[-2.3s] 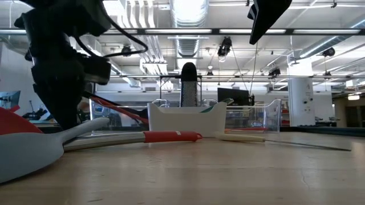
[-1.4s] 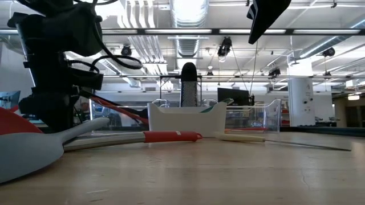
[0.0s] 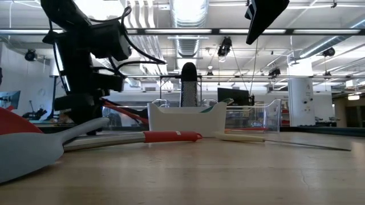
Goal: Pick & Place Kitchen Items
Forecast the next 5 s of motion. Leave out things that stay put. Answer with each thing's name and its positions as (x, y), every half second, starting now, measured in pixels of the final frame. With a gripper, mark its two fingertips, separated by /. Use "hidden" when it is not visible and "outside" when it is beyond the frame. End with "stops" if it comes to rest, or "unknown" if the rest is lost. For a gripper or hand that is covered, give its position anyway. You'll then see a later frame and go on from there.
small pink spatula: hidden hidden (83, 134) (82, 133) (83, 134) (83, 134) (83, 134) (83, 134) (83, 133) (85, 130) (86, 115)
robot's left gripper: (99, 130)/(93, 137) (101, 134)/(96, 137) (100, 139)/(96, 143) (93, 148)/(92, 149) (95, 146)/(95, 146) (101, 142)/(92, 146) (109, 135)/(99, 140) (108, 137)/(99, 138) (95, 149)/(88, 151) (95, 149)/(94, 150) (99, 130)/(99, 130)

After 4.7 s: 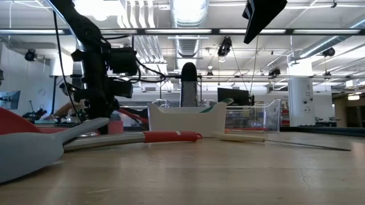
small pink spatula: (85, 129) (87, 106) (135, 52) (152, 14) (167, 11) (180, 7) (185, 6) (219, 20) (235, 63) (234, 92) (233, 113)
robot's left gripper: (95, 147)/(95, 147) (109, 110)/(109, 110) (151, 43)/(151, 43) outside outside outside outside outside stops
robot's right gripper: (247, 42)/(246, 43) (247, 42)/(246, 43) (218, 32)/(218, 33) (181, 5)/(182, 8) outside/(176, 2) outside/(176, 5) (176, 6)/(176, 7) (222, 33)/(222, 33) (246, 72)/(246, 71) (247, 101)/(247, 100) (250, 117)/(249, 117)

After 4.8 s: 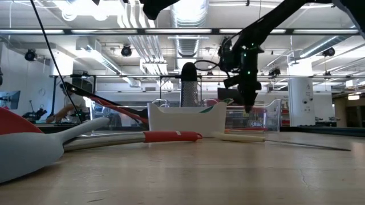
small pink spatula: (233, 109) (234, 118) (236, 126) stops
gray silicone spatula: (40, 148) (40, 148) (40, 148) (40, 148) (40, 148) (40, 148) (40, 148) (37, 140) (95, 139) (137, 120) (131, 74)
robot's left gripper: outside outside outside outside (172, 29)/(170, 14) (120, 66)/(105, 57) (110, 65)/(80, 62) (103, 119)/(68, 124) (98, 137)/(68, 143) (89, 124)/(79, 126) (94, 67)/(88, 68)
robot's right gripper: (247, 112)/(247, 112) (249, 124)/(249, 124) (249, 127)/(249, 127) (250, 111)/(250, 111) (248, 72)/(249, 74) (260, 48)/(258, 52) (261, 45)/(260, 48) (259, 45)/(258, 48) stops

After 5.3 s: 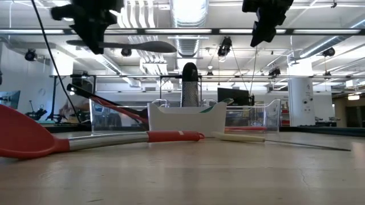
gray silicone spatula: (125, 46) (121, 72) (121, 86) (124, 98) (125, 105) (125, 107) stops
robot's left gripper: (100, 53)/(96, 54) (101, 69)/(100, 70) (109, 89)/(108, 90) (109, 97)/(108, 98) (111, 94)/(107, 97) (109, 78)/(106, 82) (124, 61)/(124, 57) (129, 84)/(124, 81) (134, 100)/(130, 98) (136, 110)/(132, 108) (135, 136)/(129, 137)

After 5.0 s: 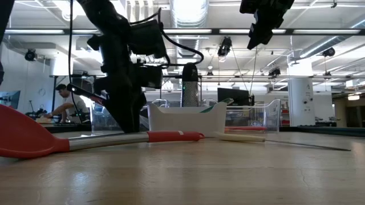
green silicone spoon: hidden hidden hidden hidden hidden hidden hidden hidden (86, 125) (109, 83) (164, 24)
robot's left gripper: (135, 136)/(129, 137) (132, 147)/(126, 146) (125, 139)/(118, 135) (125, 133)/(114, 127) (103, 134)/(94, 130) (107, 139)/(101, 141) (100, 147)/(93, 152) (97, 151)/(96, 151) (100, 130)/(99, 130) (139, 71)/(139, 71) outside
robot's right gripper: (250, 45)/(249, 48) (250, 45)/(249, 48) (250, 45)/(249, 49) (250, 45)/(249, 49) (250, 45)/(249, 48) (250, 45)/(249, 49) (249, 45)/(248, 48) (249, 45)/(248, 48) (249, 45)/(248, 48) (253, 42)/(251, 45) (216, 31)/(214, 35)

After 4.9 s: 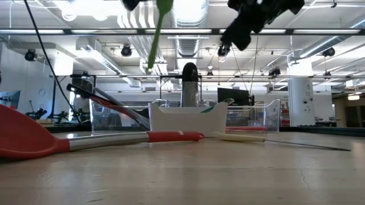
green silicone spoon: (159, 26) (182, 17) (194, 15) (194, 17) (217, 36) (240, 56) (239, 75) (237, 95) (236, 114) (236, 119) (237, 122)
robot's left gripper: (168, 1)/outside outside outside outside (186, 11)/(187, 6) (166, 41)/(168, 40) (162, 45)/(163, 44) (156, 27)/(157, 25) (151, 14)/(152, 12) (151, 12)/(152, 10) (150, 16)/(150, 14)
robot's right gripper: (224, 37)/(223, 41) (205, 16)/(203, 21) (198, 9)/(196, 17) (187, 30)/(187, 31) (215, 38)/(215, 39) (249, 68)/(249, 68) (251, 100)/(251, 100) (247, 110)/(246, 110) (247, 122)/(247, 122) (247, 124)/(246, 124) (245, 108)/(245, 107)

